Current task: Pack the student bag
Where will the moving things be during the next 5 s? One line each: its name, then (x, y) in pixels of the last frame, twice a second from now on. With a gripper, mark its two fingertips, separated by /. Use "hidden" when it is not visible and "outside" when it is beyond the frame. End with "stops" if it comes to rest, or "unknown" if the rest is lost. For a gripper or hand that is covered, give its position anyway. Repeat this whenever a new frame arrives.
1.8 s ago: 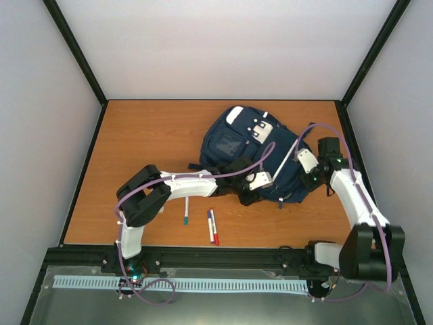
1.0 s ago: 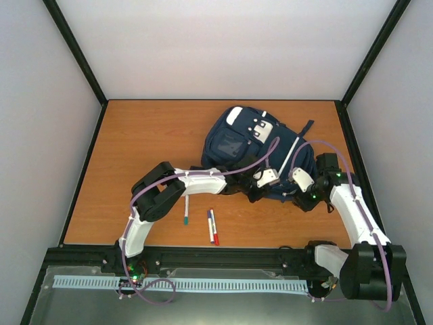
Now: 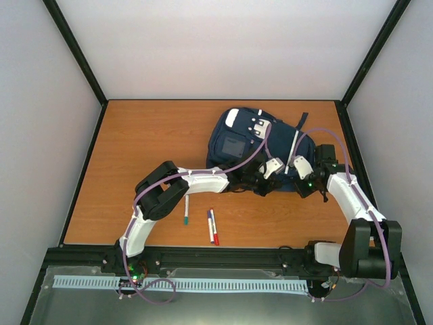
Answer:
navy blue backpack: (260, 150) (260, 150) (258, 154) (252, 159) (250, 160) (250, 160) (247, 162) (243, 163) stops
robot's left gripper: (281, 186)/(282, 187) (280, 186)/(281, 187) (270, 192)/(270, 192) (253, 195)/(253, 196) (236, 189)/(244, 197) (205, 182)/(226, 183) (202, 168)/(222, 167) (214, 158)/(230, 163) (233, 194)/(240, 205) (246, 200)/(251, 211) (250, 204)/(252, 208)
robot's right gripper: (294, 188)/(298, 185) (300, 188)/(300, 187) (305, 194)/(305, 193) (307, 197)/(308, 197) (308, 196)/(309, 196) (307, 196)/(307, 195) (293, 204)/(293, 204) (275, 209)/(275, 208) stops

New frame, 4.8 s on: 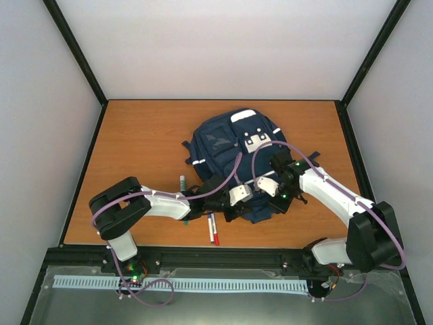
navy blue backpack: (242, 163) (242, 162) (243, 162) (243, 162) (243, 162) (243, 162) (244, 163) (249, 160) (256, 159) stops
robot's left gripper: (251, 206)/(253, 211) (246, 203)/(247, 205) (250, 195)/(255, 207) (264, 200)/(268, 211) (260, 205)/(261, 206) (248, 205)/(249, 206) (243, 202)/(244, 203) (230, 195)/(231, 196) (227, 179)/(236, 190) (259, 187)/(264, 200) (271, 190)/(274, 201)
robot's right gripper: (271, 209)/(272, 208) (282, 207)/(282, 206) (283, 206)/(283, 206) (282, 206)/(283, 206) (284, 208)/(284, 207) (288, 205)/(289, 204) (295, 199)/(296, 199) (299, 197)/(299, 197) (292, 203)/(292, 202) stops

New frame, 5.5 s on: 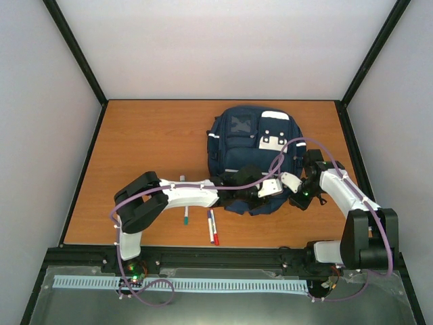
robot's left gripper: (272, 195)/(272, 196) (269, 196)/(269, 196) (261, 197)/(261, 197) (258, 196)/(258, 196) (257, 195)/(258, 195) (256, 183)/(263, 197) (224, 140)/(248, 154) (175, 143)/(200, 140) (189, 153)/(211, 150) (202, 142)/(223, 138) (200, 159)/(221, 155)
robot's right gripper: (291, 203)/(292, 203) (295, 200)/(295, 200) (297, 190)/(298, 190) (298, 179)/(298, 178) (297, 176)/(299, 174) (301, 169)/(307, 162) (299, 149)/(322, 133) (279, 168)/(293, 158) (280, 167)/(298, 155) (300, 135)/(311, 133) (297, 142)/(298, 142)

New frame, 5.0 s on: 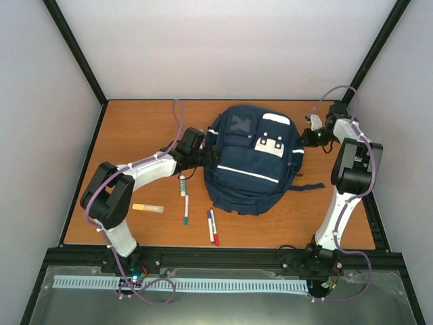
navy blue backpack: (252, 159) (261, 160) (261, 160) (261, 160) (261, 160) (261, 160) (261, 160) (261, 160) (261, 159) stops
robot's left gripper: (200, 159)/(221, 155) (202, 165)/(223, 162) (198, 152)/(221, 152) (184, 152)/(208, 152) (184, 154)/(209, 155) (181, 176)/(205, 177) (185, 178)/(208, 176) (182, 184)/(205, 182) (182, 184)/(205, 181) (185, 186)/(207, 183) (202, 173)/(217, 171)
robot's right gripper: (298, 143)/(298, 143) (307, 151)/(323, 152) (309, 149)/(331, 140) (304, 153)/(322, 144) (307, 156)/(332, 144) (256, 180)/(263, 169) (247, 188)/(252, 178) (243, 193)/(248, 179) (248, 185)/(252, 175) (255, 172)/(257, 169) (256, 171)/(257, 170)

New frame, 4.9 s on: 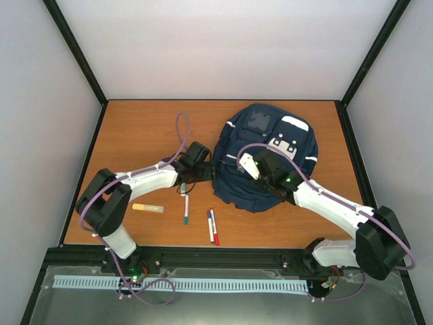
white and green glue stick: (183, 186) (183, 186) (183, 186) (183, 186) (183, 186) (183, 186) (197, 180) (213, 174) (226, 170) (236, 167) (242, 159)
robot's left gripper: (199, 175)/(216, 172) (210, 160)/(227, 159) (192, 152)/(213, 149) (169, 186)/(187, 183) (171, 184)/(184, 182) (177, 185)/(185, 183) (182, 184)/(186, 184) (207, 169)/(210, 168) (226, 170)/(230, 170) (236, 167)/(239, 166) (241, 158)/(246, 154)
robot's right gripper: (257, 170)/(257, 169) (256, 172)/(256, 171) (251, 172)/(251, 171) (254, 170)/(254, 170) (253, 171)/(254, 170) (253, 171)/(254, 170) (253, 171)/(253, 171) (253, 172)/(254, 171) (254, 155)/(255, 154) (251, 146)/(251, 145) (251, 145)/(251, 145)

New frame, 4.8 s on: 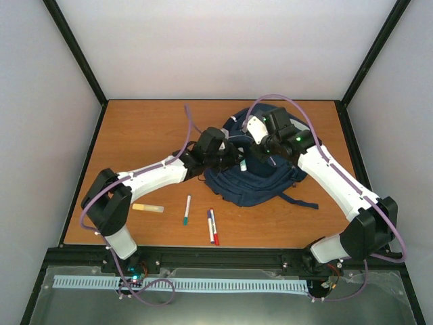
white marker with green cap: (187, 210) (187, 210) (187, 210) (187, 210) (187, 210) (187, 210) (189, 211) (190, 211) (190, 212) (218, 190) (245, 172)
robot's left gripper: (242, 159)/(245, 157) (243, 159)/(251, 151) (241, 167)/(253, 161) (206, 196)/(220, 195) (180, 205)/(192, 205) (180, 206)/(189, 207) (183, 207)/(190, 208) (189, 209)/(193, 210) (190, 210)/(192, 211) (217, 189)/(220, 189) (246, 173)/(248, 173)
robot's right gripper: (251, 145)/(251, 145) (252, 145)/(252, 144) (257, 150)/(258, 150) (257, 152)/(258, 151) (258, 154)/(259, 154) stops

